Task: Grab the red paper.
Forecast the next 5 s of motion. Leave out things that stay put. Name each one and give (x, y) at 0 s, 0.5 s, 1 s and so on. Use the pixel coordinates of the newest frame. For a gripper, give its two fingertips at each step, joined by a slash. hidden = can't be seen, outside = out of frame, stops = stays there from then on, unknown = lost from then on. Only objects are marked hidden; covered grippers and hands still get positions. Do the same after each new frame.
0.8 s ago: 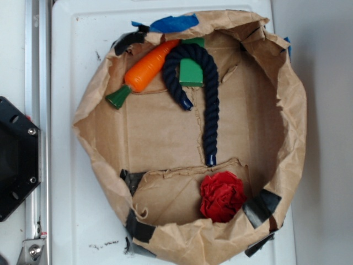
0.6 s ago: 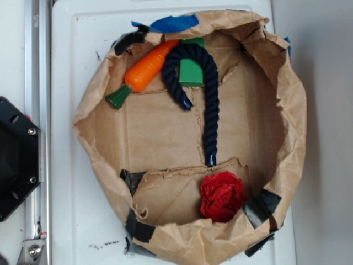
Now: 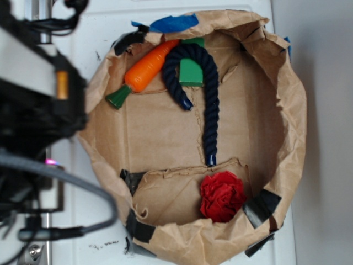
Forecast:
black robot gripper: (49, 190)/(52, 75) (132, 201)/(162, 87) (135, 182)/(184, 83) (157, 150)/(210, 71) (176, 158)/(231, 92) (185, 181)/(241, 126) (188, 190)/(244, 143) (190, 195)/(249, 153) (195, 199)/(256, 160) (195, 203)/(257, 166) (192, 203)/(253, 172)

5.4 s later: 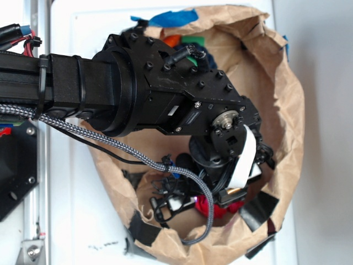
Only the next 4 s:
crumpled red paper: (220, 195) (221, 187) (226, 172) (209, 172) (201, 153) (199, 127) (197, 101) (197, 97) (197, 105)
black robot gripper: (189, 203)/(249, 177) (204, 186)/(233, 174) (207, 170)/(236, 156) (188, 170)/(218, 151) (181, 155)/(205, 132) (179, 134)/(198, 106) (178, 112)/(190, 80) (181, 111)/(188, 77) (184, 119)/(190, 84)

